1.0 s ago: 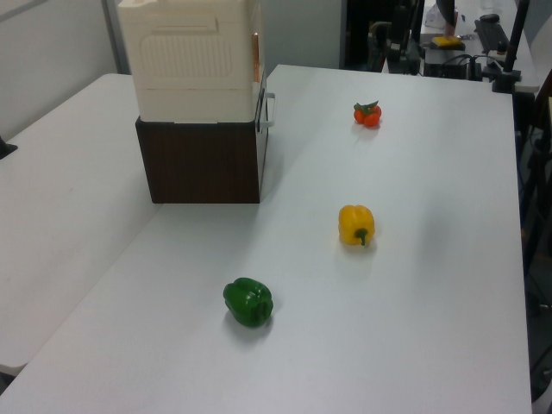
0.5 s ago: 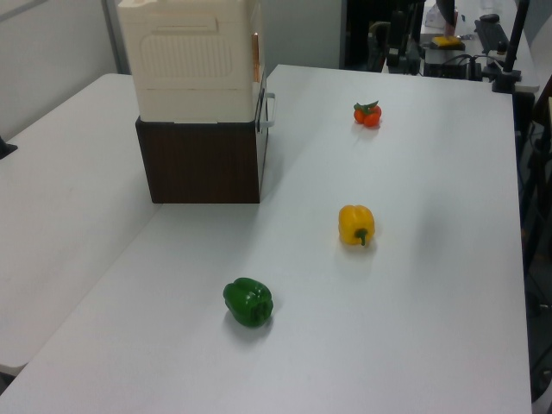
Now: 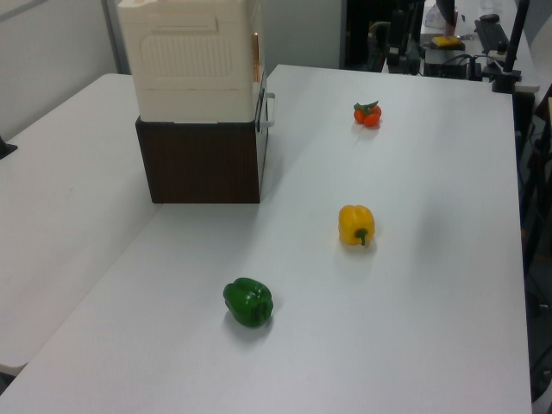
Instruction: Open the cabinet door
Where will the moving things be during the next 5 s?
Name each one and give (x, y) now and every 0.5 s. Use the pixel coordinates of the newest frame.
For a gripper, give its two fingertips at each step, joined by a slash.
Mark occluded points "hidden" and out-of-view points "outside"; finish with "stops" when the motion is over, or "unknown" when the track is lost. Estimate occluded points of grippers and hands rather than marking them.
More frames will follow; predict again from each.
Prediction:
cream cabinet door with copper handle: (257, 42) (257, 42) (257, 42) (257, 42) (257, 42) (257, 42) (257, 42) (256, 42) (262, 41) (273, 39) (277, 39)
gripper: (401, 54)/(393, 66) (386, 45)/(378, 57) (355, 24)/(346, 33) (318, 30)/(309, 37) (291, 40)/(285, 46) (274, 37)/(269, 44) (259, 43)/(254, 51) (256, 47)/(254, 50) (271, 47)/(269, 50) (319, 32)/(311, 45) (340, 31)/(324, 40)

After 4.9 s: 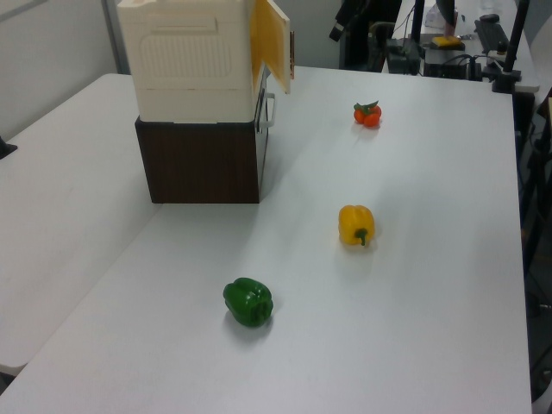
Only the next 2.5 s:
cream cabinet door with copper handle: (276, 39) (278, 38) (284, 36) (302, 29) (310, 20) (307, 14)
gripper: (347, 28)/(335, 40) (316, 40)/(296, 46) (310, 44)/(289, 50) (361, 39)/(337, 46) (395, 25)/(368, 31) (413, 26)/(387, 33)

